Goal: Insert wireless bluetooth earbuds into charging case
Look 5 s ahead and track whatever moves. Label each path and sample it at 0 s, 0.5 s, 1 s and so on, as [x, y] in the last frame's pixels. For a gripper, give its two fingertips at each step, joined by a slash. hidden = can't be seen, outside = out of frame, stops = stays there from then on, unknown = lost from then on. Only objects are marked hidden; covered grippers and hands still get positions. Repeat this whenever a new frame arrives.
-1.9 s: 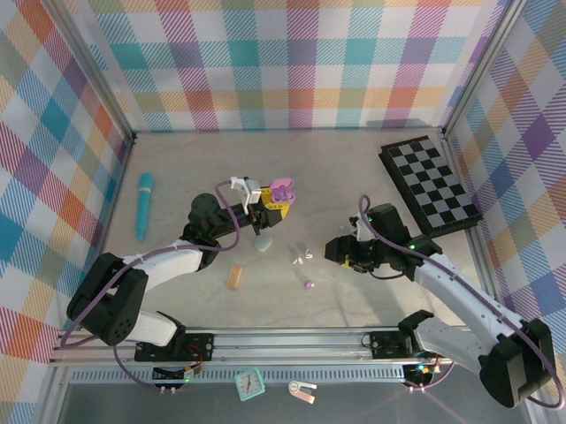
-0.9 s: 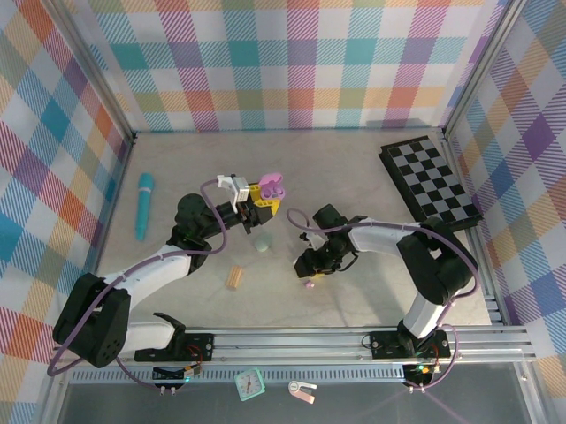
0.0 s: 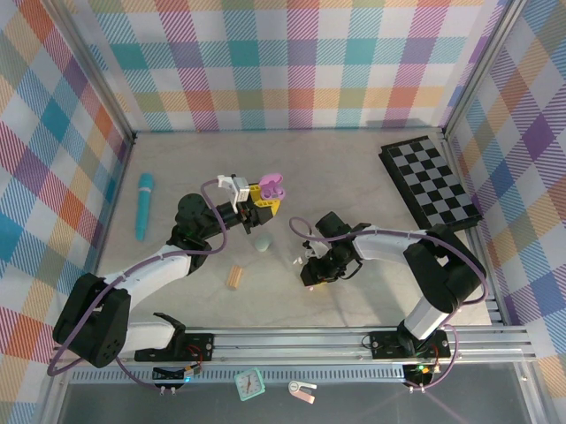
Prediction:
purple charging case: [272, 186] [272, 186] [272, 188] [277, 194] [283, 197] [286, 198] stops
purple earbud: [310, 286] [310, 287] [315, 278] hidden hidden hidden hidden hidden hidden hidden [289, 202]
robot's left gripper: [273, 189]/[278, 199] [273, 189]/[278, 199] [274, 190]/[279, 200] [279, 198]/[285, 208] [287, 200]/[292, 210] stops
robot's right gripper: [305, 284]/[312, 282] [306, 284]/[311, 283] [312, 276]/[316, 275] [310, 234]/[314, 233] [304, 213]/[308, 212] [288, 196]/[293, 195] [283, 197]/[288, 195] [280, 197]/[288, 194] [282, 199]/[290, 196] [290, 195]/[300, 191] [291, 179]/[303, 178]

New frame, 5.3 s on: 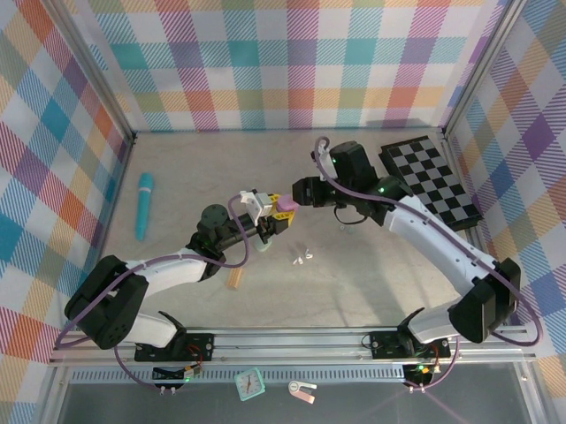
purple charging case: [287, 202] [288, 201] [286, 195] [285, 194] [285, 193] [285, 192] [294, 189] [310, 189] [319, 195] [322, 199] [324, 201]
robot's left gripper: [288, 201]/[294, 211] [288, 198]/[294, 208] [288, 193]/[294, 203] [287, 190]/[293, 200] [288, 190]/[294, 200] [288, 190]/[296, 204] [287, 191]/[298, 210] [277, 201]/[294, 230] [275, 208]/[291, 235] [263, 211]/[285, 232] [246, 227]/[271, 242]
robot's right gripper: [295, 190]/[307, 189] [299, 186]/[311, 191] [288, 184]/[291, 193] [289, 183]/[290, 190] [289, 183]/[290, 188] [291, 182]/[292, 187] [297, 180]/[298, 186] [319, 184]/[321, 189] [321, 186]/[324, 191] [327, 187]/[339, 198] [344, 183]/[362, 193]

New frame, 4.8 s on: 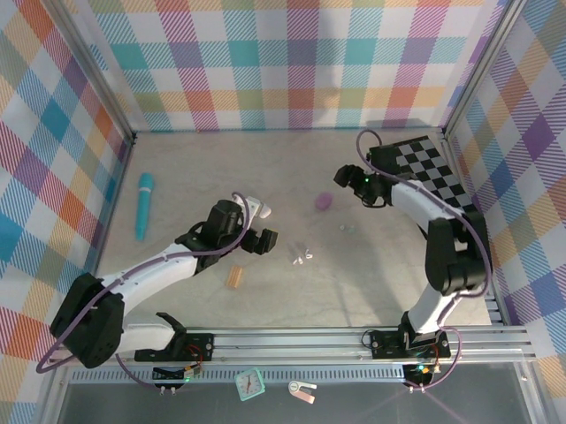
mint green charging case: hidden hidden hidden hidden hidden [304, 230] [302, 227] [294, 212] [289, 206] stops
robot's left gripper: [248, 218]/[274, 234] [250, 237]/[268, 249] [258, 242]/[269, 250] [268, 237]/[277, 244] [294, 227]/[300, 238] [303, 227]/[308, 239] [294, 225]/[303, 245] [287, 207]/[301, 228] [288, 199]/[300, 218] [290, 201]/[300, 222] [292, 202]/[300, 217]
robot's right gripper: [340, 179]/[357, 190] [342, 191]/[360, 202] [342, 191]/[360, 202] [342, 191]/[358, 201] [328, 208]/[339, 216] [306, 223]/[311, 227] [306, 220]/[308, 223] [300, 205]/[300, 209] [295, 199]/[295, 203] stops

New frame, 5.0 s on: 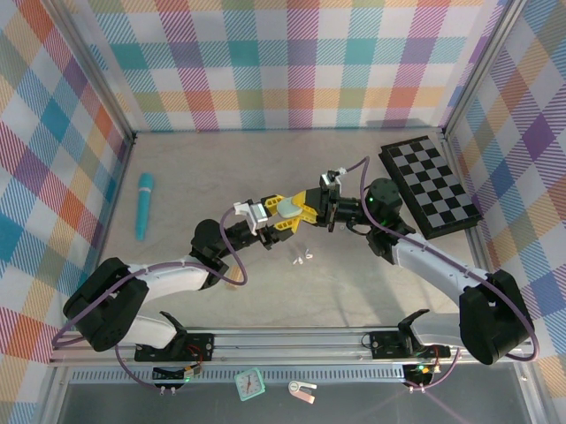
robot's right gripper: [294, 199]/[294, 203] [294, 200]/[294, 204] [294, 199]/[294, 204] [294, 199]/[294, 203] [296, 198]/[296, 206] [299, 197]/[299, 206] [299, 199]/[299, 202] [301, 196]/[300, 200] [301, 195]/[300, 199] [301, 195]/[301, 199] [315, 192]/[327, 196]

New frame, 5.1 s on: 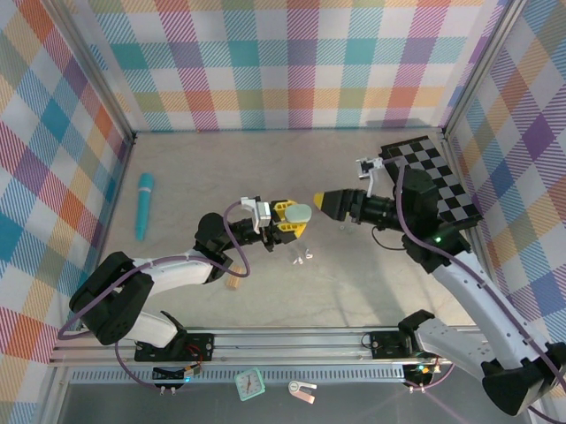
robot's left gripper: [302, 208]/[305, 220] [304, 219]/[305, 231] [303, 217]/[304, 230] [302, 216]/[304, 228] [303, 218]/[304, 231] [303, 219]/[304, 231] [303, 218]/[304, 230] [305, 222]/[304, 234] [305, 226]/[304, 238] [306, 221]/[304, 242] [305, 212]/[305, 236]
robot's right gripper: [317, 195]/[330, 194] [301, 235]/[312, 208] [303, 223]/[318, 196] [304, 216]/[321, 190] [306, 202]/[326, 180] [303, 207]/[320, 183] [306, 207]/[313, 194] [306, 213]/[308, 207] [307, 217]/[308, 213] [308, 215]/[309, 213] [308, 209]/[309, 206]

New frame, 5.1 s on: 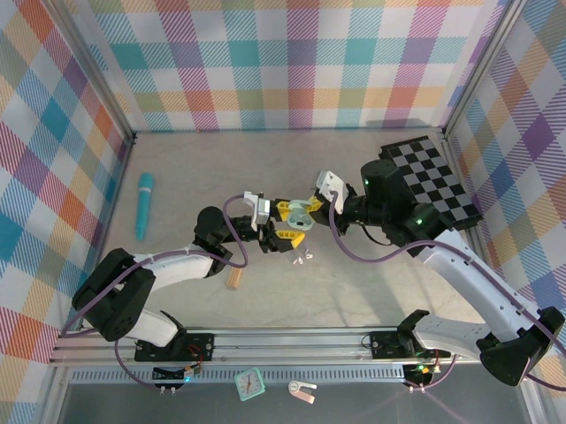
mint green charging case: [300, 215] [300, 215] [300, 215] [300, 215] [300, 215] [297, 215] [296, 216] [295, 215] [291, 215] [287, 215] [268, 207]
robot's left gripper: [305, 212]/[305, 234] [305, 215]/[305, 232] [305, 217]/[305, 230] [305, 218]/[305, 230] [302, 215]/[303, 227] [299, 216]/[301, 228] [299, 217]/[300, 229] [298, 216]/[300, 228] [298, 216]/[300, 229] [296, 218]/[297, 230] [273, 209]/[276, 220]
robot's right gripper: [308, 206]/[309, 204] [308, 207]/[309, 204] [307, 207]/[308, 204] [304, 214]/[313, 193] [327, 223]/[342, 198] [360, 192]/[376, 196] [346, 209]/[361, 214] [341, 215]/[355, 220] [341, 226]/[355, 232] [345, 231]/[361, 233] [347, 230]/[359, 226]

